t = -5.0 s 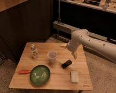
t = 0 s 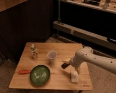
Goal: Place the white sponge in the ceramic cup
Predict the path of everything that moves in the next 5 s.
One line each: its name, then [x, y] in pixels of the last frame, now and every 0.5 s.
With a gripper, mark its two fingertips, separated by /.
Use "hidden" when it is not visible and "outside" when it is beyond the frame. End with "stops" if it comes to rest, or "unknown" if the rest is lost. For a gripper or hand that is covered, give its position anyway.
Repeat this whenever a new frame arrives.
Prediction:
robot's right gripper: [76, 72]/[62, 62] [76, 73]/[63, 63] [76, 73]/[63, 64] [76, 73]/[63, 64] [77, 74]/[63, 64] [77, 74]/[63, 64] [77, 74]/[63, 64] [77, 74]/[63, 64] [77, 74]/[62, 65] [77, 74]/[62, 65] [78, 69]/[62, 64]

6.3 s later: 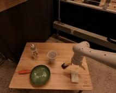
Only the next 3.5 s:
robot's right gripper: [81, 69]/[65, 66] [81, 70]/[66, 66] [80, 72]/[65, 68] [80, 72]/[65, 68] [80, 72]/[65, 69] [81, 73]/[66, 69] [82, 74]/[67, 71] [80, 75]/[67, 72]

